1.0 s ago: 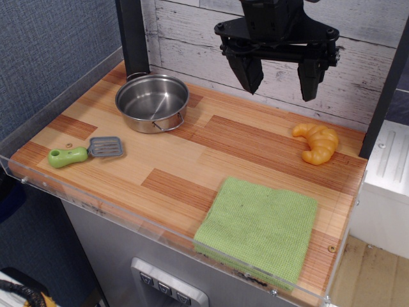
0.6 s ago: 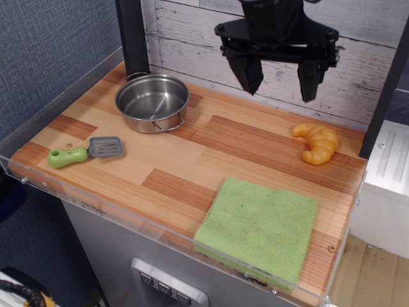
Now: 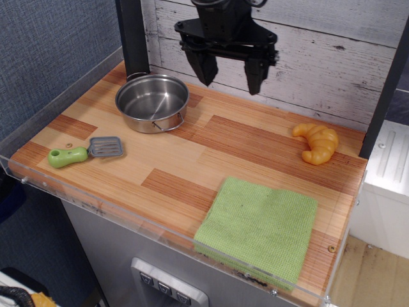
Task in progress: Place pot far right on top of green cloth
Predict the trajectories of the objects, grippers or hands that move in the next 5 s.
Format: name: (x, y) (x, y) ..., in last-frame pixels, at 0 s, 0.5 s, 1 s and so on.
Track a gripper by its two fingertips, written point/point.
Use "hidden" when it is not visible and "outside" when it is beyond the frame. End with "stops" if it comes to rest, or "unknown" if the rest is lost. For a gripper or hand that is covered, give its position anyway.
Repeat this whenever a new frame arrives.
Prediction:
small steel pot: (153, 104) (153, 104) (153, 104) (151, 104) (148, 104) (147, 88) (152, 86) (165, 102) (184, 125) (210, 162) (220, 197)
black robot gripper: (208, 85)/(254, 94) (186, 83)/(228, 92) (166, 93)/(204, 103) (169, 109)/(190, 115) (172, 115)/(182, 120) (174, 92)/(184, 97) (181, 87)/(191, 92) (195, 107)/(207, 112) (215, 133)/(228, 139) (240, 174)/(253, 182) (247, 217)/(261, 227)

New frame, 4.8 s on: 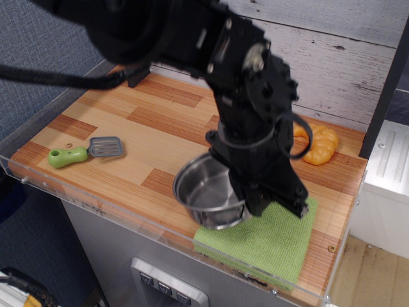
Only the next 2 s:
small steel pot: (215, 191) (228, 207) (236, 217) (240, 220) (240, 220)
black robot gripper: (244, 206)/(257, 215) (252, 233)/(267, 244) (251, 246)/(274, 263) (237, 237)/(281, 272) (237, 197)/(289, 231)

